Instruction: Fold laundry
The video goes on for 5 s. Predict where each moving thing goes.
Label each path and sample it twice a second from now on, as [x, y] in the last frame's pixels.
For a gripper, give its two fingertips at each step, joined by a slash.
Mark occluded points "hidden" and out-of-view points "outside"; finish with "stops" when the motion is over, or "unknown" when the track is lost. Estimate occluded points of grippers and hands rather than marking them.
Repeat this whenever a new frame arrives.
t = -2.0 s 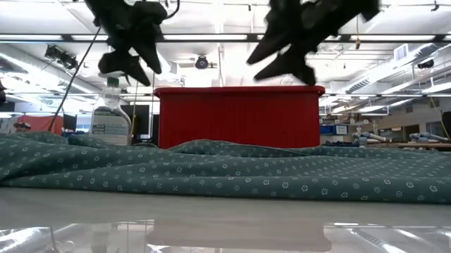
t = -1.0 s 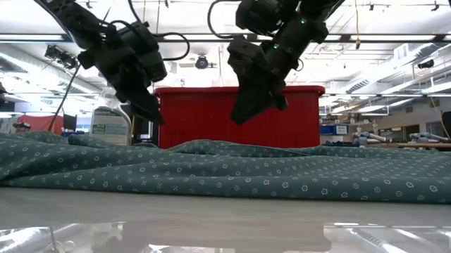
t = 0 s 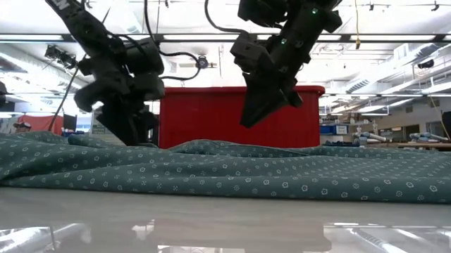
green patterned shirt: [225, 169] [225, 169] [221, 166] [221, 166] [221, 165] [221, 165] [221, 165] [220, 164] [215, 161] [206, 154] [200, 150]
robot's left gripper: [148, 154]/[137, 149] [149, 157]/[148, 156] [177, 99]/[177, 98] [182, 85]/[183, 85] [173, 104]/[173, 103] [157, 109]/[157, 109] [155, 109]/[155, 109] [135, 111]/[135, 111] [81, 107]/[81, 107] [19, 122]/[19, 121] [32, 108]/[43, 94]
robot's right gripper: [242, 124]/[247, 127] [238, 122]/[243, 124] [203, 83]/[209, 91] [201, 81]/[213, 96] [150, 99]/[161, 104] [101, 137]/[117, 133] [120, 156]/[129, 154] [154, 104]/[154, 104] [190, 55]/[190, 56] [226, 102]/[221, 119] [278, 83]/[265, 114]

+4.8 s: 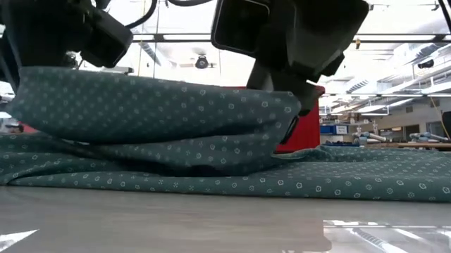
green patterned shirt: [199, 146] [202, 156] [218, 171] [218, 171] [218, 171] [218, 171] [214, 167] [211, 164] [213, 165] [215, 166] [216, 167]
robot's left gripper: [32, 106]/[39, 96] [16, 110]/[31, 92] [32, 117]/[45, 98] [69, 121]/[77, 103] [66, 152]/[75, 136] [102, 145]/[107, 138] [113, 110]/[113, 110] [91, 118]/[92, 117] [93, 120]/[95, 117] [94, 119]/[97, 117] [78, 137]/[79, 137]
robot's right gripper: [302, 63]/[286, 101] [264, 107]/[258, 135] [302, 141]/[309, 165] [235, 134]/[255, 152] [225, 138]/[247, 154] [236, 152]/[237, 153] [244, 111]/[244, 112] [245, 117]/[247, 120] [233, 119]/[234, 126] [232, 138]/[232, 139] [248, 153]/[250, 154]

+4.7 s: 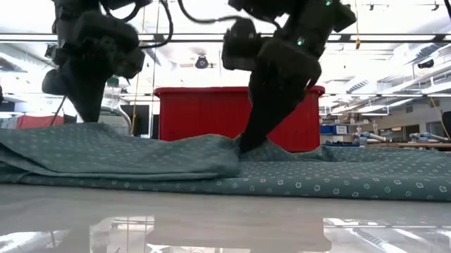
green patterned shirt: [216, 167] [217, 167] [218, 168] [230, 171] [250, 177] [277, 177] [314, 174] [331, 170] [331, 169] [331, 169] [314, 159]
robot's left gripper: [91, 125]/[93, 123] [72, 138]/[74, 137] [126, 67]/[127, 66] [113, 137]/[113, 137] [79, 186]/[79, 186] [133, 172]/[133, 172] [157, 168]/[157, 168] [158, 155]/[158, 154] [181, 93]/[188, 81] [235, 64]/[254, 12] [236, 151]/[262, 131]
robot's right gripper: [244, 149]/[244, 149] [267, 157]/[270, 161] [296, 121]/[303, 126] [437, 139]/[417, 147] outside [435, 61]/[404, 92] [339, 168]/[341, 169] [327, 132]/[332, 137] [395, 137]/[392, 145] [430, 105]/[419, 120] [450, 102]/[435, 118]

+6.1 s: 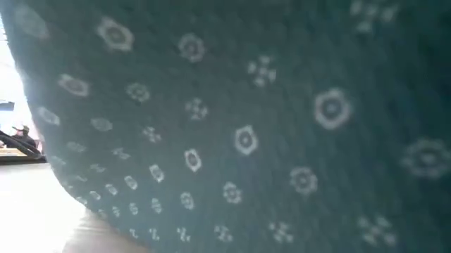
green patterned shirt: [250, 123] [233, 125] [225, 126] [280, 131] [321, 134] [331, 134] [342, 134] [314, 142] [243, 160] [189, 174] [185, 175]
robot's left gripper: outside outside [192, 134]/[197, 132] [180, 174]/[183, 173] [210, 137]/[212, 135] [243, 107]/[244, 102] [275, 144]/[278, 140] [215, 186]/[215, 185] [170, 153]/[171, 153] [176, 71]/[177, 68] [8, 110]/outside
robot's right gripper: outside/[448, 147] outside [334, 144]/[335, 145] [344, 173]/[344, 173] [344, 149]/[344, 149] [366, 166]/[366, 166] [359, 153]/[359, 153] [349, 140]/[349, 140] [354, 169]/[354, 169] [411, 144]/[411, 145] [420, 106]/[407, 113]

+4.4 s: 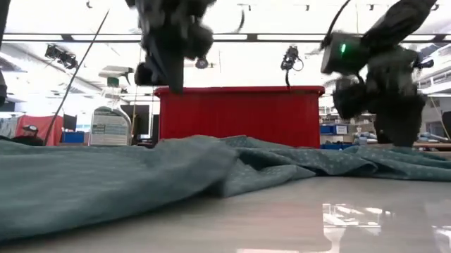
green patterned shirt: [187, 174] [186, 175] [181, 178] [184, 178] [187, 151] [193, 151] [197, 162] [187, 165] stops
robot's left gripper: [178, 90]/[179, 89] [80, 19]/outside outside outside outside outside outside [55, 84]/[68, 69] [245, 95]/[261, 85] [278, 123]/[288, 125] [282, 132]/[287, 137]
robot's right gripper: [404, 153]/[404, 154] [396, 114]/[391, 117] outside/[438, 144] outside [445, 57]/[445, 57] [313, 109]/[313, 109] [279, 116]/[279, 116] [277, 129]/[277, 129] [284, 131]/[284, 131] [285, 127]/[285, 127] [282, 126]/[282, 127]

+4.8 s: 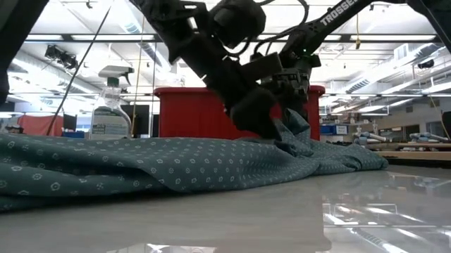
robot's left gripper: [275, 133]/[280, 139] [294, 122]/[301, 124] [286, 149]/[292, 153] [275, 110]/[275, 110] [283, 139]/[288, 140] [270, 154]/[273, 156] [280, 118]/[281, 118] [285, 127]/[286, 127] [291, 121]/[304, 117] [291, 134]/[300, 136] [300, 129]/[300, 129]
robot's right gripper: [283, 126]/[283, 127] [280, 127]/[280, 127] [281, 127]/[282, 127] [284, 132]/[284, 132] [282, 130]/[282, 130] [284, 130]/[284, 130] [292, 127]/[292, 127] [303, 149]/[303, 149] [296, 154]/[296, 155] [296, 154]/[296, 155] [296, 148]/[296, 148]

